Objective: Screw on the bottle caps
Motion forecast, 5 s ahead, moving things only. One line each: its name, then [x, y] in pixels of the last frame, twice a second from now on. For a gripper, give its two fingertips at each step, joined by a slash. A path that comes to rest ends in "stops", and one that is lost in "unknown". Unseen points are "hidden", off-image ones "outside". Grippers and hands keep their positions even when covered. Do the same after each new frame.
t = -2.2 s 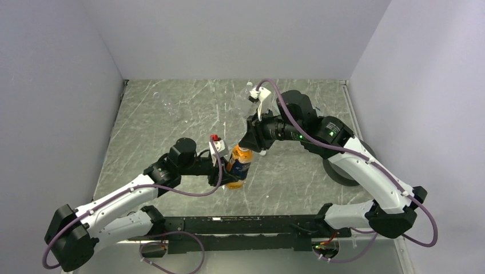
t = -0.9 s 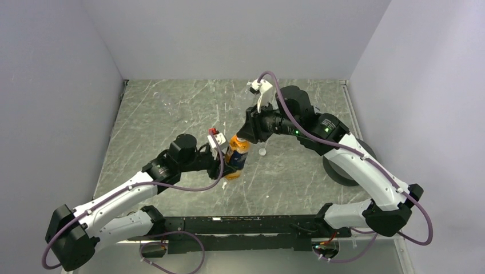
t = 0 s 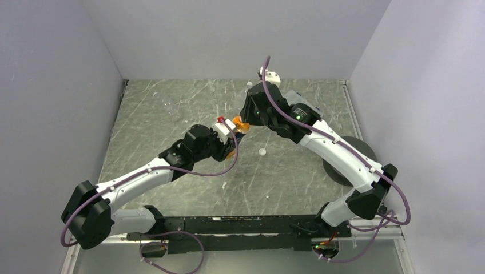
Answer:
orange bottle with blue label: [236, 136] [239, 142] [240, 162] [239, 169] [239, 169] [239, 169] [236, 155] [234, 144] [234, 143] [236, 159] [235, 166]
white bottle cap: hidden [248, 124] [250, 142] [248, 148] [248, 148] [248, 148] [246, 138] hidden hidden [244, 140] [243, 145]
robot's left gripper: [228, 142]/[233, 148] [234, 146]/[238, 153] [236, 169]/[238, 177] [236, 174]/[236, 182] [236, 174]/[236, 182] [236, 174]/[236, 182] [231, 163]/[234, 170] [222, 146]/[227, 152] [226, 145]/[231, 151] [231, 168]/[232, 176] [232, 173]/[232, 181]
robot's right gripper: [243, 113]/[250, 114] [242, 111]/[265, 110] [247, 143]/[260, 128] [245, 150]/[250, 141] [245, 149]/[249, 143] [246, 149]/[249, 143] [245, 139]/[250, 135] [239, 120]/[246, 120] [244, 112]/[266, 112] [247, 140]/[259, 126] [242, 148]/[247, 138]

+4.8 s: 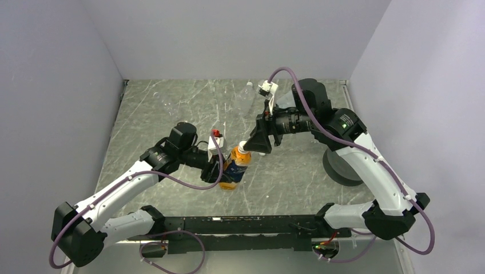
orange bottle with blue label: [235, 167] [236, 164] [236, 162] [234, 152] [230, 138] [231, 134] [234, 148] [236, 161] [236, 165] stops
robot's left gripper: [232, 172]/[232, 180] [232, 173]/[232, 181] [233, 170]/[233, 178] [231, 158]/[233, 165] [221, 143]/[227, 149] [224, 138]/[230, 144] [230, 152]/[234, 159] [234, 168]/[234, 177] stops
robot's right gripper: [244, 147]/[250, 135] [241, 148]/[244, 142] [241, 144]/[244, 138] [239, 131]/[244, 127] [235, 114]/[242, 114] [234, 109]/[248, 110] [241, 116]/[263, 109] [240, 149]/[248, 134] [238, 149]/[242, 138] [238, 147]/[241, 139] [238, 144]/[241, 138]

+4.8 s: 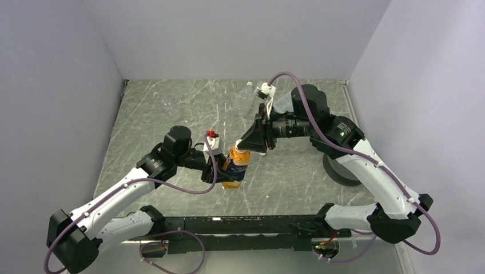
orange bottle with blue label: [236, 166] [235, 164] [234, 161] [229, 149] [224, 135] [226, 132] [229, 133] [235, 156] [235, 163] [235, 163] [235, 156]
white bottle cap: [241, 145] [240, 140] [238, 135] [236, 127] hidden hidden [235, 112] [241, 133] [240, 139] stops
robot's left gripper: [234, 171]/[234, 179] [233, 171]/[232, 179] [233, 169]/[232, 176] [224, 153]/[227, 160] [217, 141]/[223, 146] [218, 136]/[224, 142] [224, 139]/[229, 145] [233, 162]/[233, 170] [233, 170]/[232, 177] [233, 170]/[232, 177] [235, 162]/[235, 170]
robot's right gripper: [238, 145]/[240, 139] [238, 141]/[241, 135] [235, 137]/[239, 130] [233, 126]/[239, 122] [230, 110]/[237, 110] [232, 107]/[239, 108] [236, 109]/[260, 109] [242, 138]/[257, 123] [238, 146]/[246, 133] [236, 143]/[240, 135] [235, 132]/[239, 127]

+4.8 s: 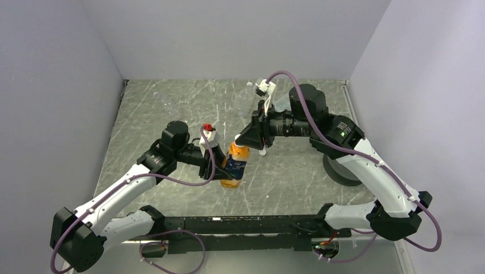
orange bottle with blue label: [235, 163] [234, 143] [233, 130] [232, 127] [230, 129] [230, 136] [232, 150] [233, 158] stops
white bottle cap: [240, 139] hidden hidden hidden hidden hidden [233, 126] [233, 134] stops
robot's left gripper: [234, 169]/[232, 177] [234, 150]/[236, 156] [230, 132]/[235, 138] [228, 134]/[233, 139] [228, 135]/[233, 140] [228, 141]/[232, 147] [232, 159]/[233, 167] [233, 166]/[232, 174] stops
robot's right gripper: [236, 140]/[239, 134] [233, 118]/[239, 114] [229, 100]/[237, 99] [229, 99]/[237, 98] [228, 101]/[240, 100] [229, 117]/[255, 110] [245, 127]/[263, 112] [237, 134]/[241, 118] [230, 136]/[231, 123] [228, 137]/[228, 127] [227, 133]/[228, 128]

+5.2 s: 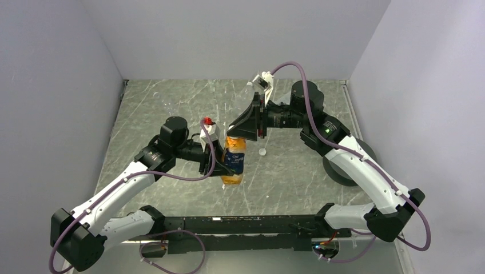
orange bottle with blue label: [233, 157] [230, 136] [230, 127] [232, 125] [236, 135] [240, 155] [237, 168] stops
white bottle cap: [233, 130] hidden hidden hidden hidden [245, 132] [242, 145] stops
robot's left gripper: [234, 165]/[233, 173] [229, 144]/[232, 150] [227, 132]/[233, 137] [226, 129]/[233, 134] [233, 140]/[238, 145] [238, 165]/[238, 174] [235, 177]/[233, 185] stops
robot's right gripper: [228, 131]/[229, 125] [226, 108]/[232, 105] [227, 95]/[235, 94] [229, 95]/[245, 96] [233, 110]/[259, 106] [250, 132]/[266, 114] [245, 156]/[248, 137] [239, 153]/[240, 139] [239, 152]/[240, 140] stops

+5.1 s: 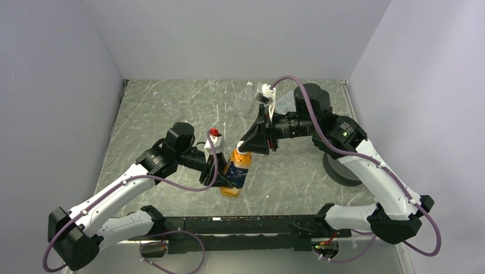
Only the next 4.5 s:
orange bottle with blue label: [236, 171] [231, 146] [228, 131] [232, 129] [242, 146] [241, 163] [239, 166] [239, 160] [235, 138] [234, 130]
white bottle cap: [242, 147] [240, 128] hidden hidden [254, 123] [253, 138] [251, 141] [250, 135] [244, 115] [243, 107]
robot's left gripper: [235, 178]/[233, 186] [226, 152]/[230, 159] [218, 133]/[225, 139] [223, 132]/[229, 137] [237, 153]/[239, 160] [237, 170]/[235, 177] [236, 172]/[233, 179] [236, 169]/[234, 176] [227, 142]/[231, 148] [226, 133]/[231, 139]
robot's right gripper: [239, 147]/[240, 141] [236, 121]/[242, 117] [234, 101]/[242, 101] [234, 103]/[253, 105] [254, 113]/[276, 107] [249, 141]/[257, 124] [247, 144]/[249, 133] [246, 138]/[248, 133] [242, 110]/[248, 109] [239, 104]/[255, 105]

